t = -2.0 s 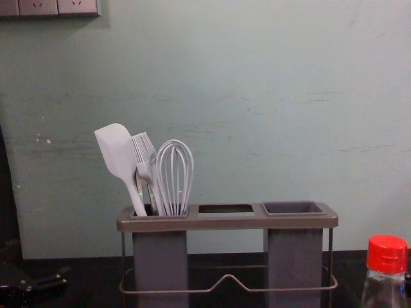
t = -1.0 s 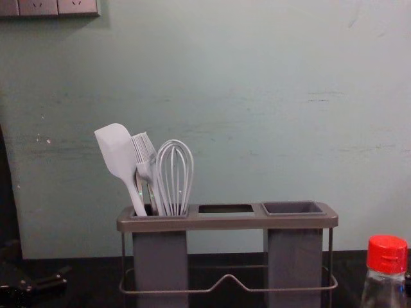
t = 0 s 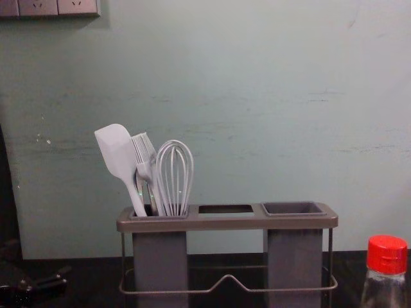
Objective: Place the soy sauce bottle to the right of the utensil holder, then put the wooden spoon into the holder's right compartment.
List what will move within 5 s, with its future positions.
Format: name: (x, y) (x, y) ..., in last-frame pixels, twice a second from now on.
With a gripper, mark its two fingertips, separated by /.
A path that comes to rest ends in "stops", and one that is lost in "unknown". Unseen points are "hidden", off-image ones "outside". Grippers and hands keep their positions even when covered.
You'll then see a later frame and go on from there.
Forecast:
soy sauce bottle with red cap: (385, 277) (385, 277) (385, 277) (385, 277) (385, 277) (385, 277) (392, 273) (401, 268) (400, 258) (392, 254) (379, 254)
right gripper: outside outside outside (376, 284)/(406, 260) (349, 270)/(386, 242) (346, 261)/(376, 237) (364, 245)/(388, 226) (386, 227)/(405, 213) (388, 204)/(406, 195) (374, 200)/(393, 192) (359, 201)/(379, 194)

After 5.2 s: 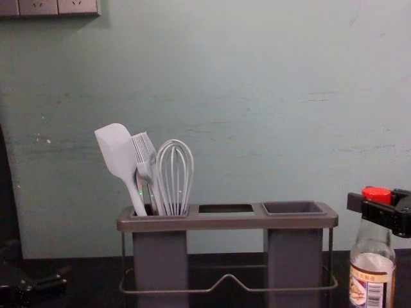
soy sauce bottle with red cap: (373, 254) (364, 255) (359, 258) stops
right gripper: (353, 201)/(374, 195) (344, 202)/(366, 196) (340, 204)/(360, 196) (338, 226)/(361, 216) (337, 252)/(362, 241) (335, 278)/(364, 266) (330, 294)/(360, 282) (322, 306)/(353, 295) outside outside outside

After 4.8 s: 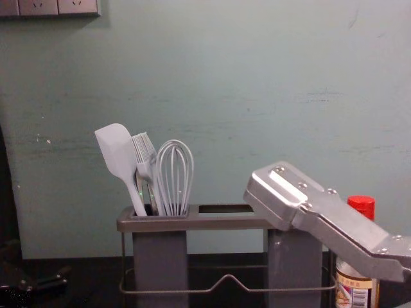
wooden spoon: hidden hidden hidden hidden hidden hidden (331, 283) (368, 251) (371, 252) (374, 206) (376, 127)
right gripper: outside outside outside outside outside outside (296, 297)/(344, 258) (324, 256)/(374, 210) (328, 257)/(379, 212) (330, 206)/(386, 165) (332, 107)/(395, 76)

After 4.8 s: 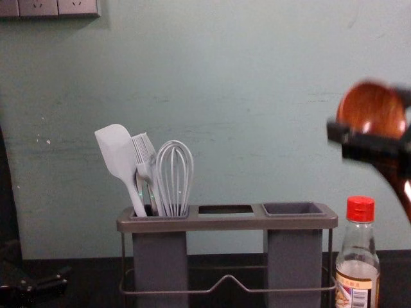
wooden spoon: (380, 140) (369, 107) (354, 75) (322, 85) (295, 97) (284, 116) (276, 137) (282, 162) (281, 191) (272, 198) (272, 198)
right gripper: (334, 131)/(397, 96) (328, 70)/(393, 45) (318, 20)/(384, 3) (288, 38)/(346, 19) (262, 56)/(313, 35) (251, 77)/(301, 55) (243, 99)/(292, 78) (250, 130)/(298, 107) (250, 142)/(303, 116) (275, 121)/(333, 96) (372, 130)/(410, 106)

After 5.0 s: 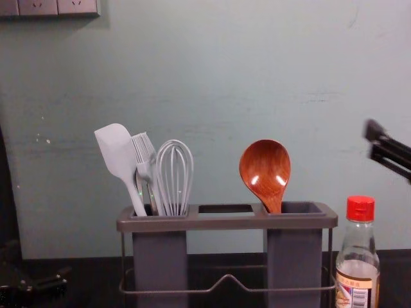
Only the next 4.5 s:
right gripper: (372, 130)/(410, 106) outside outside outside (394, 262)/(410, 250) (393, 260)/(410, 247) stops

